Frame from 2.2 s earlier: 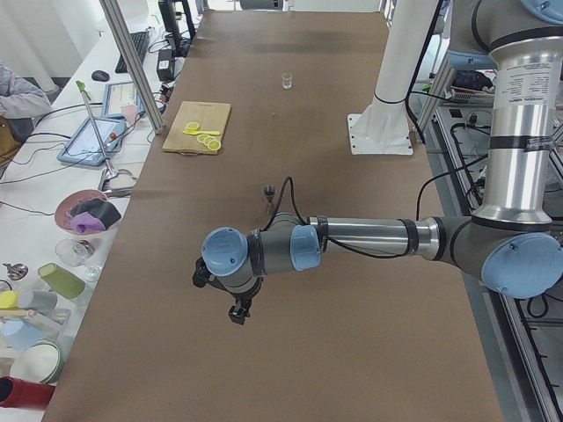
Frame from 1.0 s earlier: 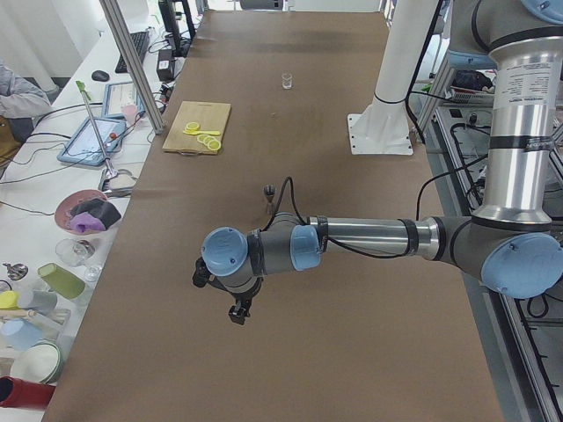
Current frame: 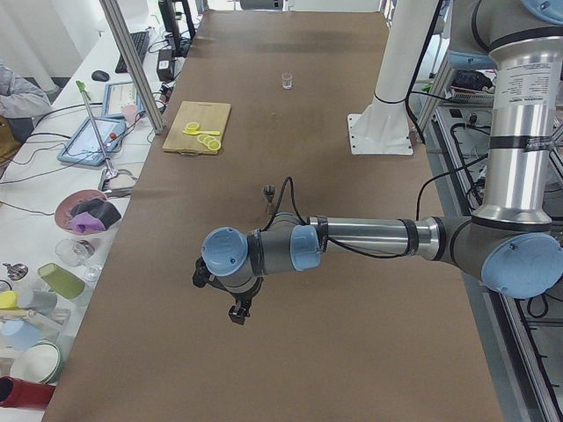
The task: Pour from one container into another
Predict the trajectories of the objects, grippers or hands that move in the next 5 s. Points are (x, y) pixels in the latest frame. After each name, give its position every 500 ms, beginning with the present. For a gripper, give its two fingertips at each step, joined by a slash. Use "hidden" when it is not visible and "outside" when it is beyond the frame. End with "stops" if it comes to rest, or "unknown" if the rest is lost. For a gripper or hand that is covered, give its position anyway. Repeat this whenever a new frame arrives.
robot's left gripper: (247, 314)/(260, 282) (247, 314)/(260, 282) (247, 314)/(260, 282) (247, 316)/(259, 283) (247, 316)/(259, 283) (248, 316)/(260, 283) (247, 314)/(260, 281) (241, 308)/(256, 276) (222, 279)/(244, 252) (210, 259)/(237, 240) (215, 230)/(243, 223)
robot's right gripper: (279, 11)/(281, 4) (279, 11)/(281, 4) (279, 11)/(281, 3) (279, 11)/(281, 3) (279, 11)/(281, 4) (279, 11)/(281, 4) (279, 11)/(280, 3) (274, 12)/(276, 6) (271, 18)/(269, 13) (272, 23)/(264, 20) (277, 33)/(265, 30)

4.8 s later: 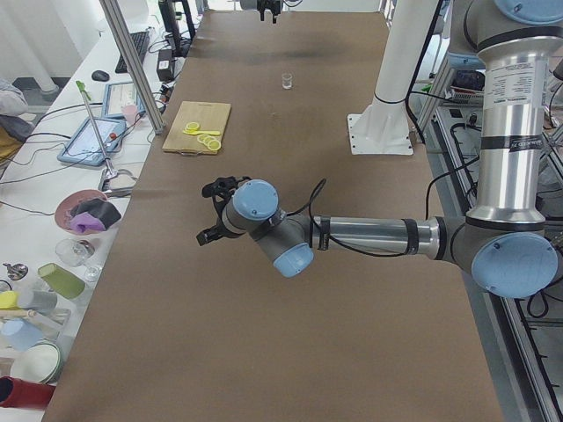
robot's left gripper: (208, 238)/(237, 227) (243, 220)/(266, 214) (268, 214)/(288, 207) (278, 213)/(297, 206) (281, 217)/(298, 209) (287, 220)/(299, 210) (290, 224)/(298, 214) (293, 229)/(296, 213) (298, 223)/(301, 206) (301, 222)/(303, 205) (289, 219)/(290, 203)
robot's right gripper: (276, 29)/(265, 27) (279, 40)/(266, 39) (281, 54)/(266, 52) (286, 67)/(270, 64) (293, 70)/(277, 69) (293, 73)/(276, 72) (292, 77)/(275, 75) (297, 81)/(280, 80) (298, 85)/(281, 84) (294, 88)/(279, 87) (293, 88)/(279, 87)

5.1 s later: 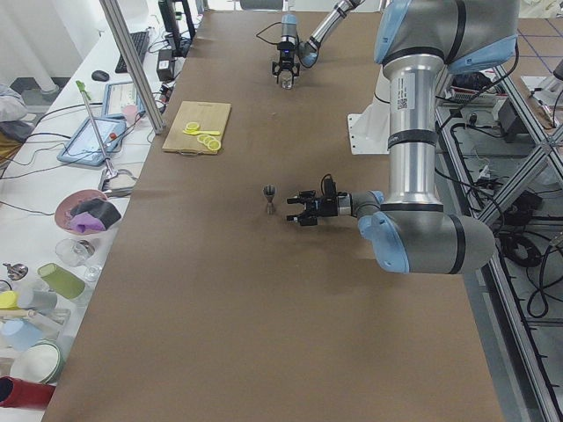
steel jigger: (269, 200) (269, 200) (269, 200) (269, 200) (269, 200) (269, 200) (268, 201) (267, 196) (265, 185) (260, 162) (252, 134)
small clear glass: (287, 81) (286, 81) (285, 80) (280, 75) (271, 65) (263, 54) (253, 47) (249, 39) (247, 31) (247, 24) (250, 24)
robot's left gripper: (287, 218)/(288, 203) (281, 216)/(281, 201) (272, 216)/(271, 201) (269, 213)/(268, 198) (266, 213)/(264, 198) (263, 212)/(262, 199) (261, 208)/(261, 202) (261, 205)/(260, 201) (259, 192)/(259, 189) (253, 167)/(253, 164) (247, 140)/(248, 139)
robot's right gripper: (293, 88)/(279, 87) (292, 88)/(280, 88) (291, 89)/(281, 88) (286, 83)/(277, 83) (276, 71)/(267, 70) (266, 62)/(257, 61) (256, 56)/(247, 54) (252, 49)/(242, 47) (252, 42)/(242, 40) (252, 34)/(242, 31) (255, 32)/(244, 30)

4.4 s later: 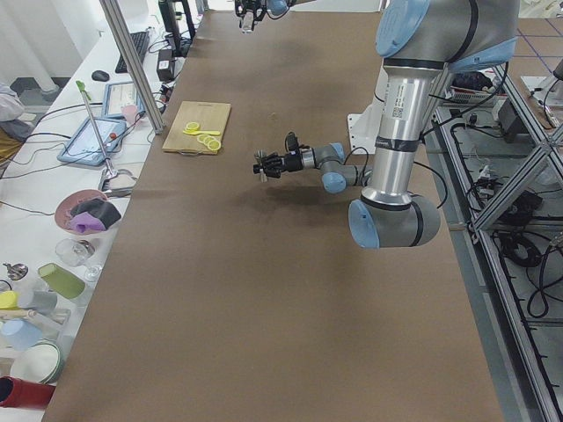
steel jigger: (261, 166) (253, 138) (244, 110) (242, 91) (245, 83) (249, 74) (251, 71) stops
robot's left gripper: (254, 171)/(254, 168) (249, 144)/(250, 142) (236, 112)/(238, 111) (232, 92)/(235, 92) (235, 82)/(238, 82) (241, 77)/(244, 76) (245, 75)/(248, 74) stops

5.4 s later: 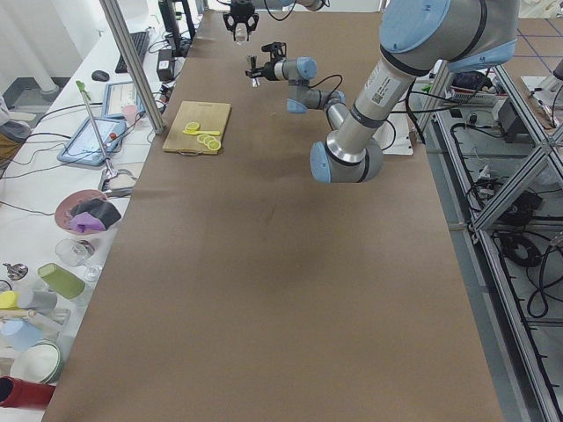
small clear glass: (240, 35) (245, 37) (249, 38) (252, 40) (255, 42) (255, 43) (254, 45) (255, 46) stops
robot's right gripper: (248, 45)/(237, 45) (249, 47)/(237, 47) (256, 46)/(245, 47) (259, 46)/(248, 48) (261, 48)/(251, 51) (260, 50)/(250, 53) stops

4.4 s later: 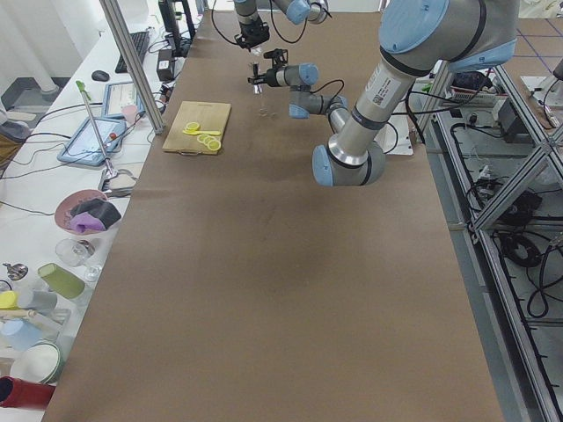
small clear glass: (256, 48) (254, 50) (252, 51) (251, 51) (251, 51) (251, 51) (252, 42) (253, 30) (256, 22) stops
robot's right gripper: (261, 50)/(252, 55) (260, 51)/(250, 56) (258, 51)/(248, 56) (257, 52)/(247, 57) (257, 52)/(247, 57) (256, 54)/(246, 58) (256, 47)/(245, 50) (258, 36)/(248, 38) (262, 26)/(252, 28) (264, 23)/(254, 23) (264, 29)/(254, 28)

